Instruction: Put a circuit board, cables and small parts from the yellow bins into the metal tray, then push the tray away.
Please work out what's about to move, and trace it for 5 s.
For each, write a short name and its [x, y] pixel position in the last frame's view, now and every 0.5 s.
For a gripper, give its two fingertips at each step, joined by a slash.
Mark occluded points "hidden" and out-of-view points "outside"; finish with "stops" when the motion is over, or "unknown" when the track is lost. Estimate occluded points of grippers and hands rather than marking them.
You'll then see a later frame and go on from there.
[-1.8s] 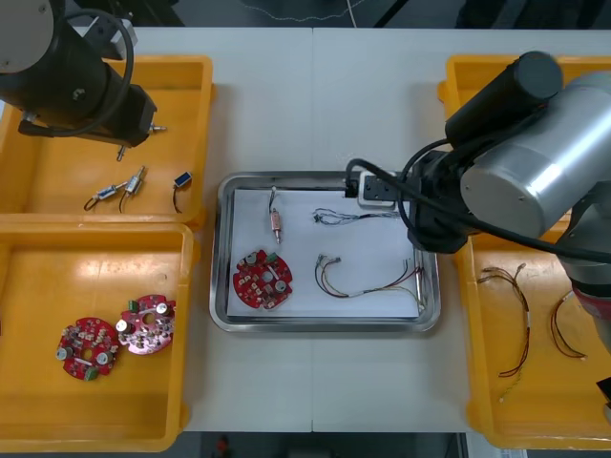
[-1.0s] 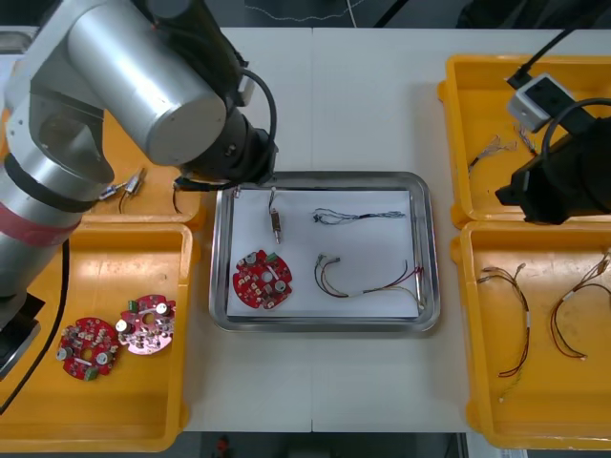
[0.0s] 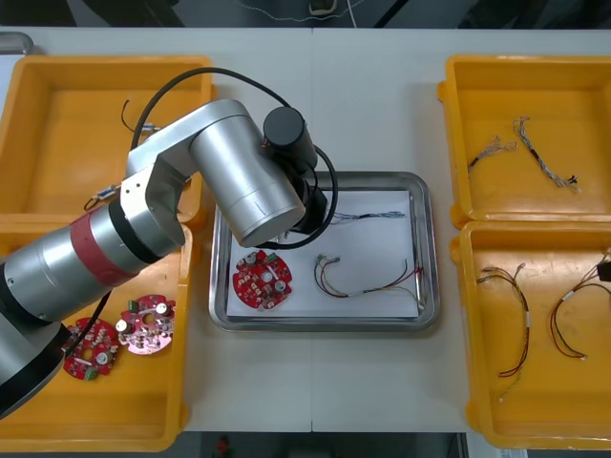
left gripper: [285, 214]/[297, 217] [284, 218]/[296, 220] [279, 213]/[297, 218] [274, 205]/[292, 210] [219, 169]/[239, 174] [133, 142]/[155, 147] [66, 166]/[88, 172] [36, 203]/[55, 210] [6, 240]/[22, 249] [0, 254]/[15, 263] outside
right gripper: outside outside outside outside outside [574, 273]/[582, 259] [472, 271]/[478, 258] [421, 289]/[425, 277] [371, 307]/[372, 296] [353, 314]/[353, 304] [347, 330]/[347, 320]

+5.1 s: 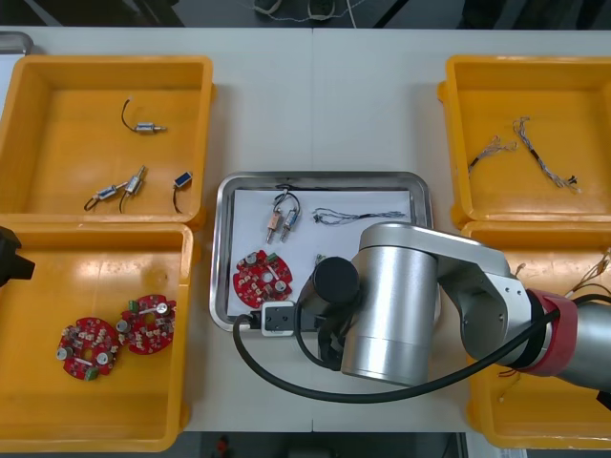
small silver solenoid with wire: [290, 217] [290, 213] [289, 210] [288, 206] [290, 178] [292, 150] [293, 122] [296, 100] [300, 78] [298, 66] [298, 63]
small silver solenoid with wire: [274, 219] [274, 216] [274, 212] [274, 208] [276, 180] [278, 151] [280, 123] [283, 101] [285, 79] [285, 68] [284, 65]
metal tray: [325, 252] [324, 247] [323, 243] [323, 239] [323, 208] [323, 178] [323, 148] [325, 125] [327, 101] [326, 90] [326, 87]
round red circuit board: [263, 280] [262, 275] [262, 271] [262, 267] [263, 236] [263, 205] [264, 174] [268, 149] [272, 125] [271, 114] [271, 111]
short black and white cable: [356, 217] [355, 212] [354, 208] [353, 204] [354, 177] [354, 151] [354, 124] [356, 103] [357, 82] [356, 70] [355, 67]
long multicoloured cable: [368, 282] [367, 278] [366, 274] [366, 269] [365, 239] [364, 208] [364, 177] [364, 154] [364, 130] [362, 119] [362, 115]
right gripper: [346, 333]/[346, 323] [344, 330]/[344, 321] [343, 327]/[343, 319] [342, 324]/[342, 317] [335, 290]/[335, 282] [328, 255]/[328, 247] [322, 220]/[322, 213] [330, 195]/[330, 188] [338, 170]/[339, 162] [338, 157]/[339, 150] [335, 156]/[336, 149]

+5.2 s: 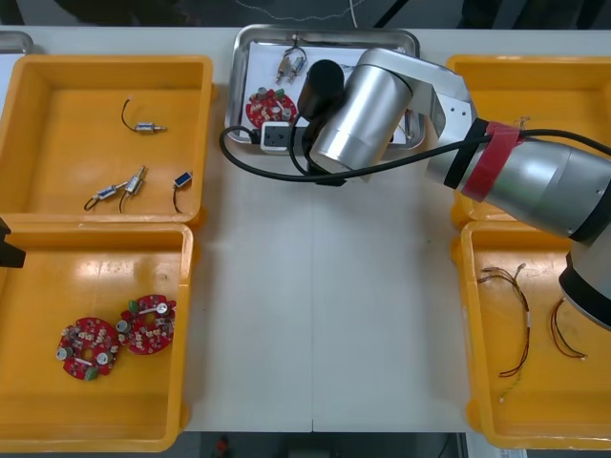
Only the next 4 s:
right gripper: [333, 158]/[334, 151] [369, 180]/[372, 172] [404, 201]/[409, 194] [470, 225]/[477, 218] outside outside outside outside outside

